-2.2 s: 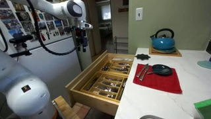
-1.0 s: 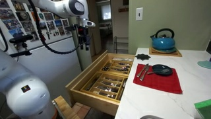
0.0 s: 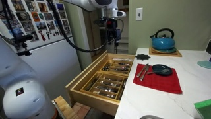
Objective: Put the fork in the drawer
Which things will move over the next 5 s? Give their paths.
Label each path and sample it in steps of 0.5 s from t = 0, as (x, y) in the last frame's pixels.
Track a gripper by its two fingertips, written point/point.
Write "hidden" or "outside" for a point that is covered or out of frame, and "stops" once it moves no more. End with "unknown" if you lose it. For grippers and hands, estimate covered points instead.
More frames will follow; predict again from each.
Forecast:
gripper: (117, 46)/(110, 45) (137, 49)/(128, 47) (149, 53)/(139, 49) (149, 53)/(139, 49) (155, 60)/(145, 55) (160, 65)/(152, 60) (162, 68)/(156, 64) (160, 70)/(156, 66) (160, 71)/(157, 69) (160, 72)/(158, 70) (159, 72)/(159, 71)

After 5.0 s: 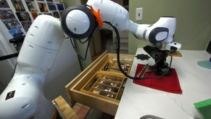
silver fork: (158, 71) (154, 67) (150, 63) (140, 61) (126, 62) (115, 63) (113, 66) (112, 70) (112, 74) (112, 75) (112, 76)
gripper: (159, 72)/(159, 71) (159, 67)/(159, 66) (152, 62)/(151, 61) (145, 65)/(145, 65) (127, 65)/(127, 65) (116, 63)/(116, 63) (116, 64)/(116, 64) (112, 71)/(113, 70) (113, 74)/(113, 74) (113, 76)/(113, 75) (113, 76)/(113, 76)

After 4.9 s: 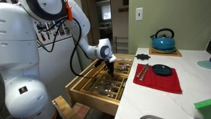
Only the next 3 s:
gripper: (113, 76)/(113, 76) (112, 76)/(112, 76) (112, 78)/(112, 77) (111, 79)/(111, 79) (110, 79)/(111, 77) (109, 79)/(111, 75) (109, 75)/(111, 69)

